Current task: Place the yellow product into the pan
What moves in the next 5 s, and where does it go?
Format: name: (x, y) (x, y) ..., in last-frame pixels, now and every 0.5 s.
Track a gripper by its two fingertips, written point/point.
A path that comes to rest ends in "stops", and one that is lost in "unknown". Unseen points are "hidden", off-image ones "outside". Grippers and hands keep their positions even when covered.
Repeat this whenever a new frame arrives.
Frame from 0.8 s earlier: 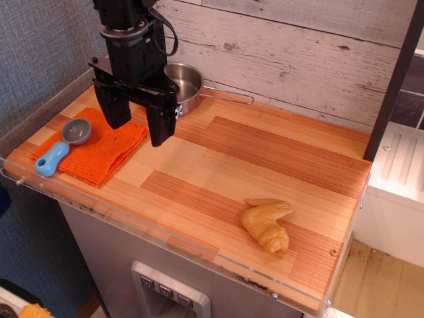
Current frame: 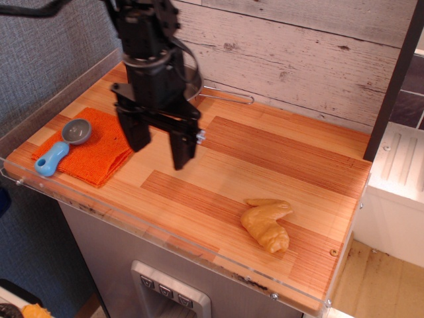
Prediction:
yellow toy chicken wing: (266, 223) (266, 223) (266, 223) (274, 224) (284, 218) (277, 193) (215, 137) (178, 105) (167, 86) (168, 90) hidden
black robot gripper: (139, 150)/(179, 169) (214, 177)/(268, 195) (242, 205)/(301, 223) (245, 231)/(303, 249) (255, 237)/(305, 250) (256, 210)/(293, 217) (194, 150)/(227, 156) (156, 116)/(186, 121) (144, 99)/(173, 103) (136, 96)/(174, 101) (146, 116)/(189, 123)

